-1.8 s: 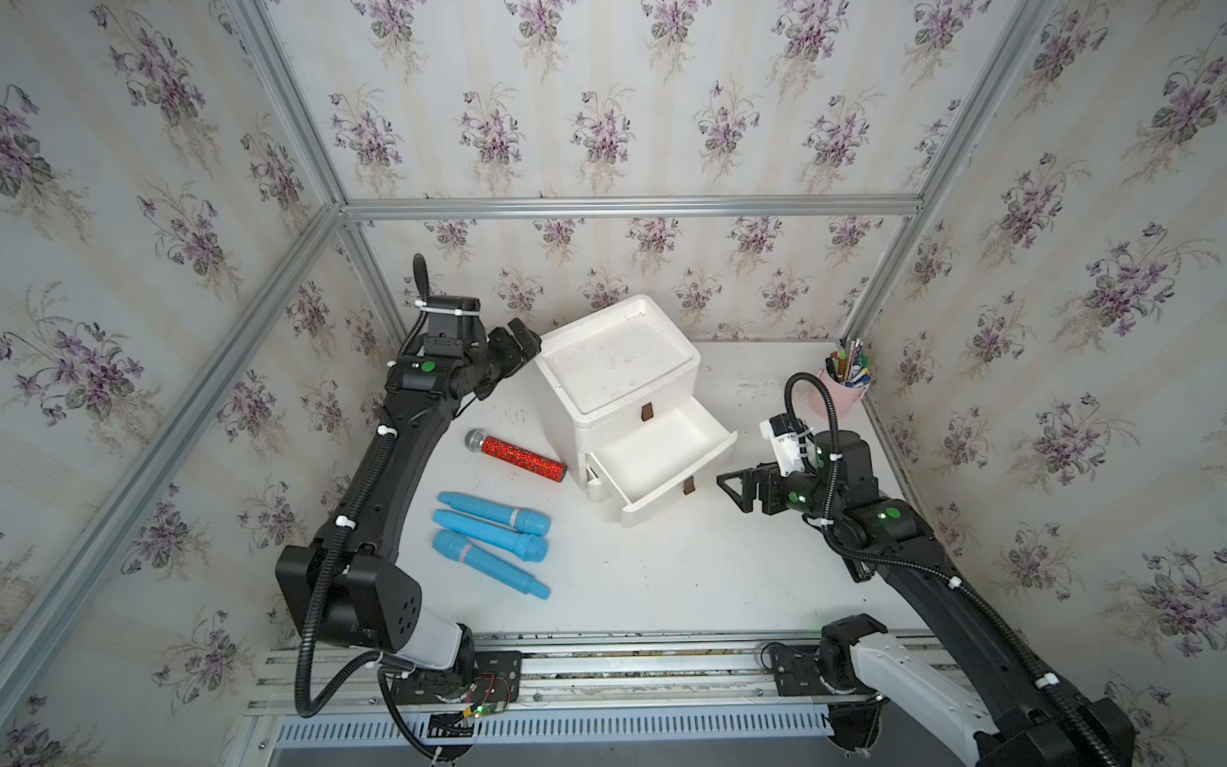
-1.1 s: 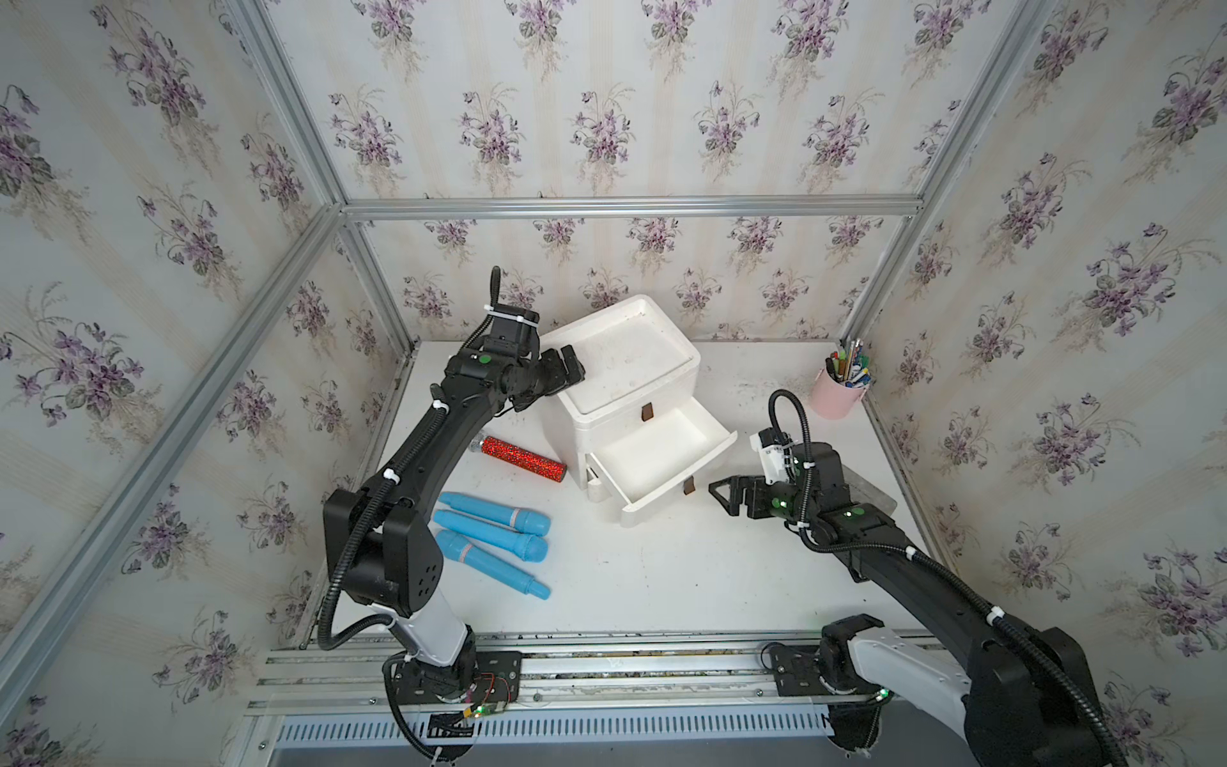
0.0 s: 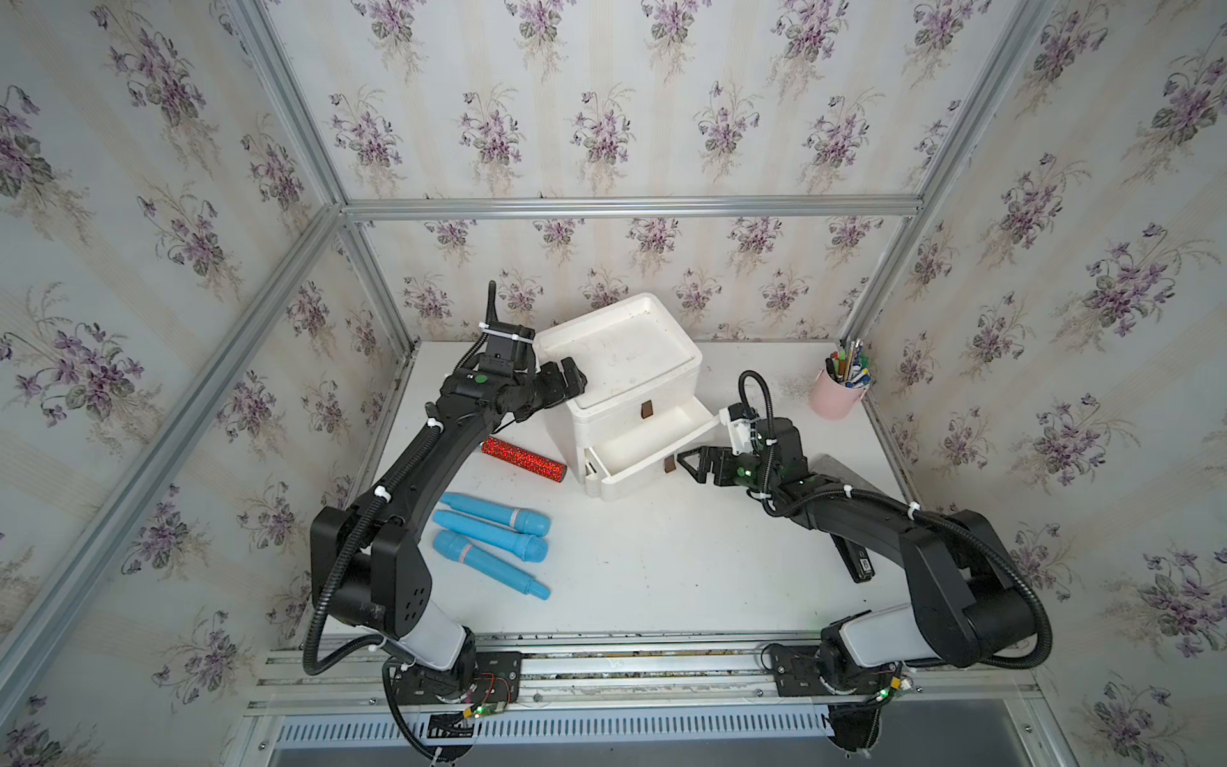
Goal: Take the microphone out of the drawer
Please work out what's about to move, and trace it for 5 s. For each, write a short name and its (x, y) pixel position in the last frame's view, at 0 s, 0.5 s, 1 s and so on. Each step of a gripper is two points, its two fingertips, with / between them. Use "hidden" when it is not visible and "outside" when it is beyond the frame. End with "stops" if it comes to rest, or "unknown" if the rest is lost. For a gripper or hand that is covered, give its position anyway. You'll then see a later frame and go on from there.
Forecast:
white drawer with brown tab: (646, 441) (629, 426) (619, 418) (619, 418) (619, 418) (619, 418) (619, 416) (619, 416) (619, 416) (622, 419) (628, 425)
white drawer with brown tab: (631, 451) (627, 447) (619, 441) (619, 441) (619, 441) (619, 441) (619, 439) (628, 450) (638, 464) (647, 475) (653, 482)
right gripper: (677, 456)/(700, 481) (646, 431)/(665, 458) (638, 441)/(660, 466) (637, 456)/(662, 481) (630, 457)/(657, 480) (627, 459)/(654, 482) (627, 456)/(654, 479) (638, 471)/(665, 494) (651, 489)/(678, 512) (662, 505)/(689, 529) (668, 518)/(697, 543)

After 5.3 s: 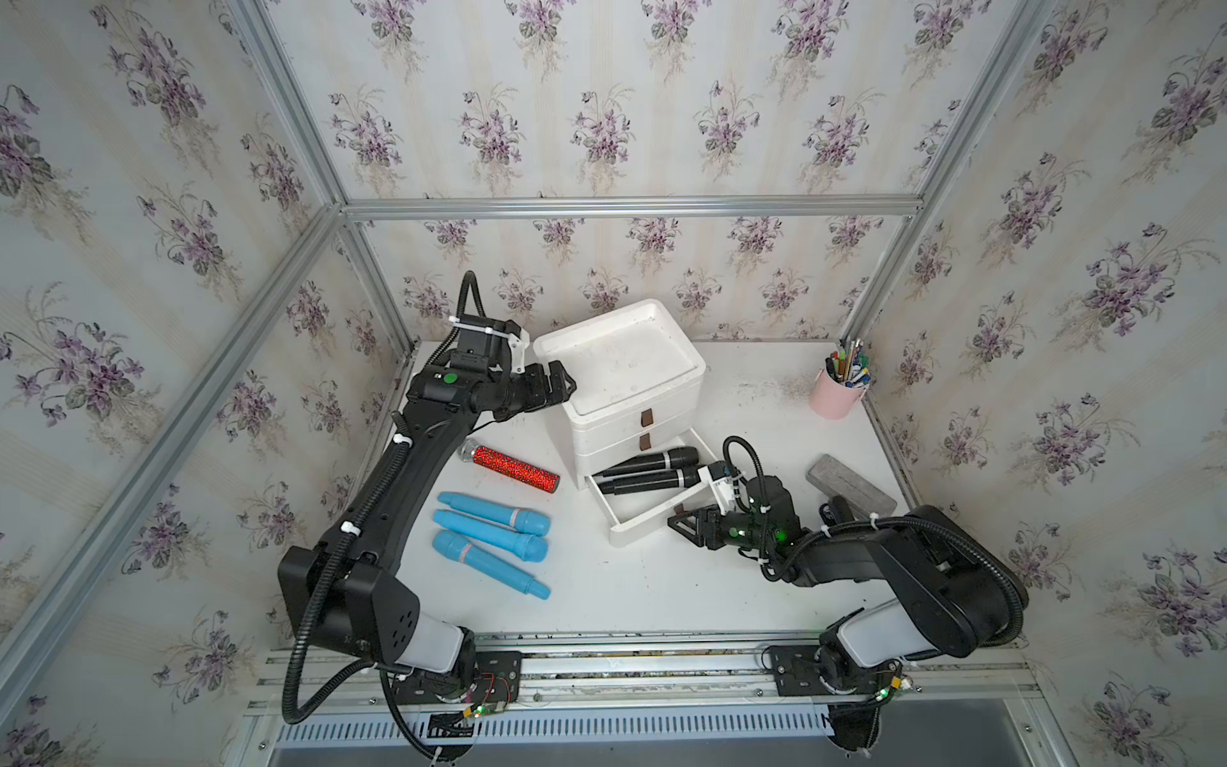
left gripper: (573, 393)/(560, 362) (607, 426)/(605, 398) (645, 449)/(651, 423) (666, 453)/(671, 427) (671, 451)/(674, 426) (674, 451)/(675, 425) (678, 451)/(679, 423) (685, 452)/(689, 423) (686, 459)/(691, 432) (686, 472)/(692, 451) (680, 480)/(686, 457)
right gripper: (667, 522)/(696, 545) (685, 496)/(715, 521) (689, 494)/(718, 520) (677, 509)/(707, 533) (667, 511)/(697, 534) (661, 507)/(691, 528) (663, 509)/(694, 532) (669, 513)/(700, 537) (673, 515)/(704, 540) (688, 498)/(718, 527) (708, 485)/(736, 516)

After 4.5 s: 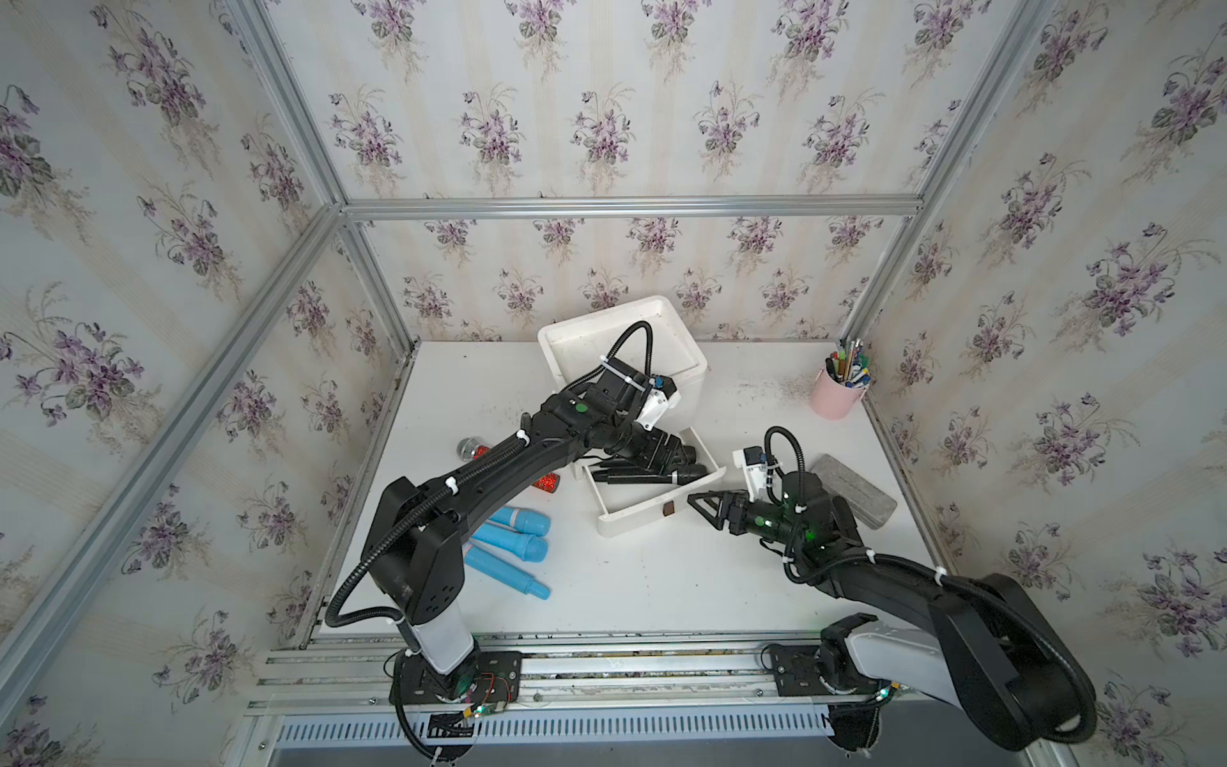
black microphone: (652, 476) (652, 476) (652, 476) (653, 477) (657, 481) (658, 482) (657, 480) (653, 480) (648, 481) (619, 517) (582, 559)
left gripper: (686, 472)/(692, 451) (681, 479)/(686, 456) (675, 487)/(681, 462) (675, 488)/(678, 464) (677, 490)/(677, 468) (678, 490)/(675, 469) (677, 488)/(672, 467) (674, 488)/(668, 467) (669, 489)/(662, 468) (637, 527)/(624, 506) (595, 564)/(578, 548)
right gripper: (686, 499)/(717, 527) (707, 486)/(735, 517) (727, 474)/(754, 506) (727, 474)/(755, 507) (727, 474)/(755, 507) (727, 474)/(755, 507) (728, 474)/(755, 508) (734, 469)/(760, 504) (745, 461)/(770, 495) (745, 455)/(770, 489) (744, 451)/(769, 485)

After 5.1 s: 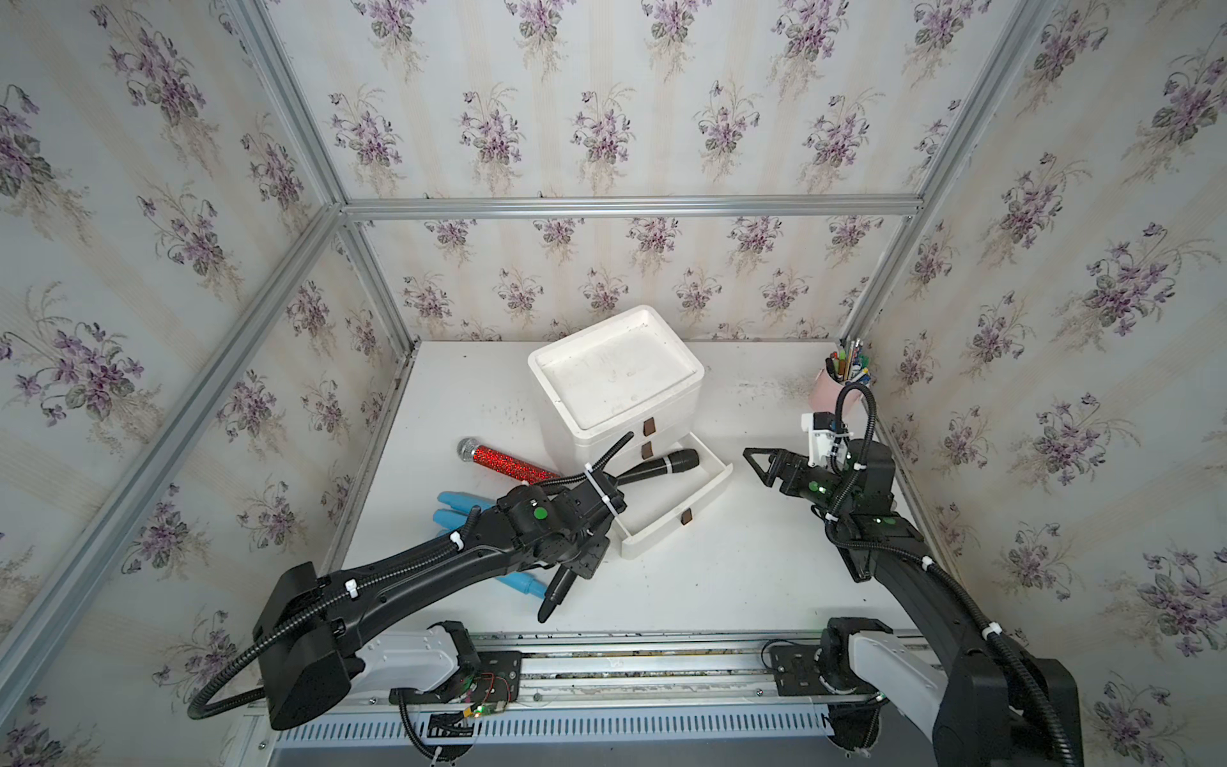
black microphone: (573, 566) (551, 539) (536, 510) (520, 491) (508, 488) stops
left gripper: (587, 568)/(569, 554) (562, 525)/(544, 520) (542, 487)/(523, 490) (517, 474)/(502, 486) (500, 474)/(490, 491) (500, 474)/(491, 491) (500, 475)/(491, 492) (504, 468)/(491, 497) (511, 448)/(490, 496) (518, 430)/(495, 445) (520, 424)/(506, 398)
right gripper: (744, 451)/(769, 485) (744, 454)/(768, 489) (744, 459)/(768, 494) (735, 469)/(763, 505) (704, 489)/(740, 523) (672, 510)/(713, 543) (661, 517)/(704, 549) (662, 515)/(704, 548) (663, 513)/(702, 547) (659, 509)/(696, 540) (656, 505)/(690, 534)

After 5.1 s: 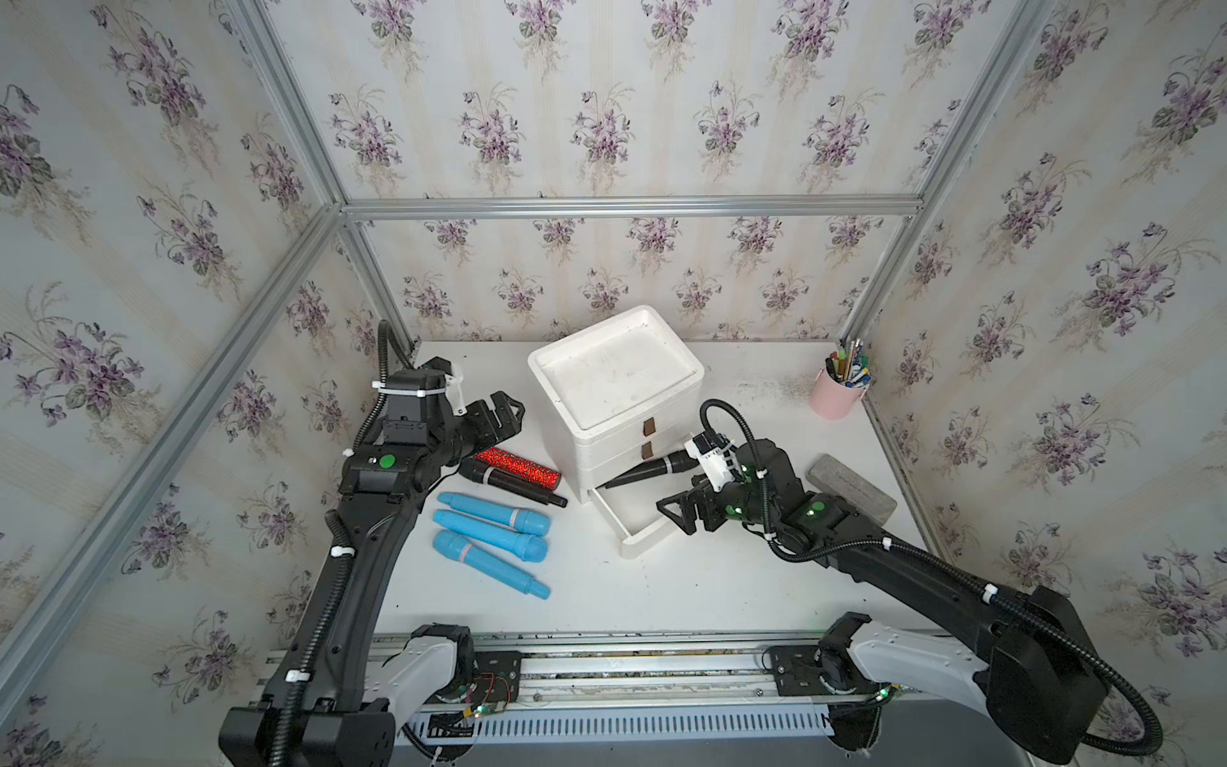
left gripper: (520, 422)/(508, 395) (581, 447)/(592, 414) (621, 472)/(642, 439) (652, 491)/(673, 462) (679, 506)/(701, 482) (683, 505)/(699, 482) (685, 493)/(693, 464) (686, 485)/(687, 455) stops
right gripper: (656, 504)/(688, 533) (681, 483)/(707, 512) (717, 474)/(738, 502) (729, 474)/(746, 500) (741, 472)/(752, 499) (746, 474)/(755, 502) (751, 473)/(761, 502) (759, 472)/(771, 501) stops

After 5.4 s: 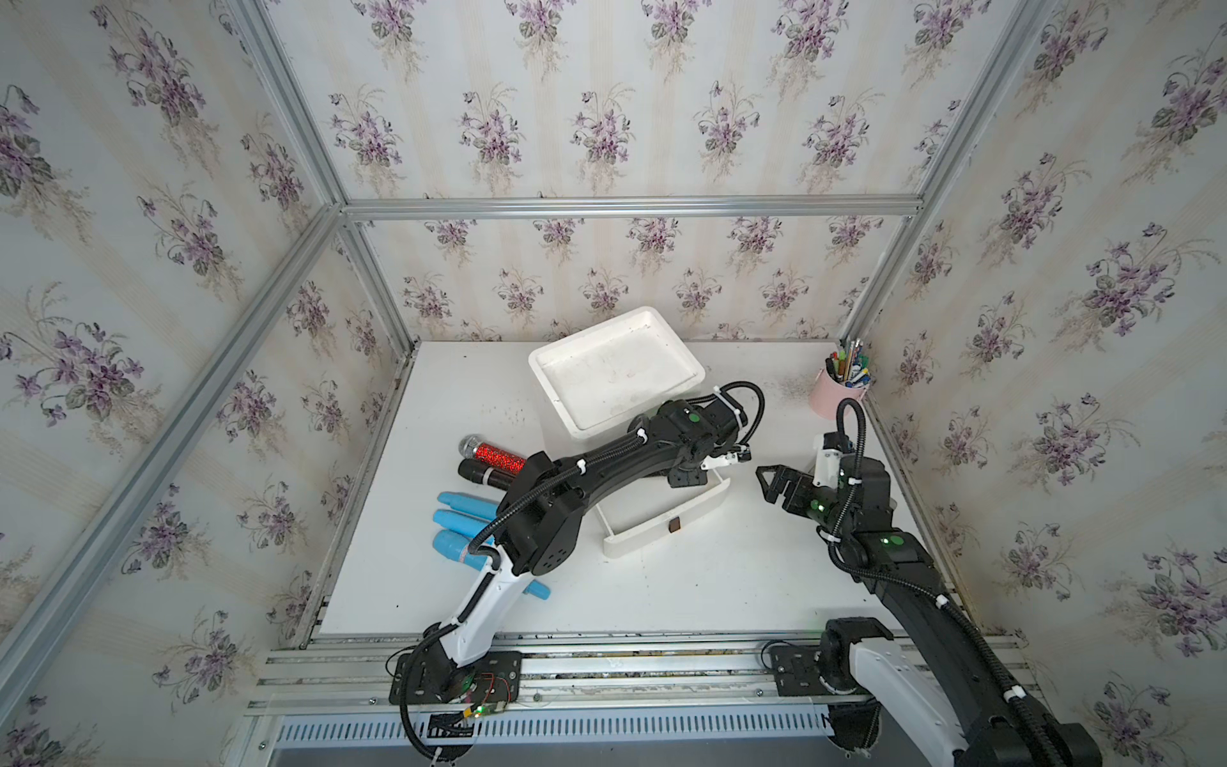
black microphone: hidden (652, 474) (655, 470) (644, 463) (611, 468) (544, 474) (504, 479) (502, 483) (508, 490) (511, 497) (511, 500)
left gripper: (688, 481)/(683, 458) (687, 480)/(680, 457) (686, 475)/(677, 453) (669, 468)/(658, 445) (629, 464)/(613, 446) (558, 452)/(538, 445) (506, 443)/(487, 448) (486, 447)/(471, 460) (479, 460)/(467, 475) (477, 472)/(466, 488) (477, 476)/(465, 497)
right gripper: (755, 470)/(771, 502) (755, 470)/(771, 502) (755, 468)/(771, 502) (755, 468)/(770, 503) (752, 470)/(768, 504) (748, 470)/(766, 504) (726, 478)/(751, 512) (686, 500)/(720, 537) (659, 519)/(698, 556) stops

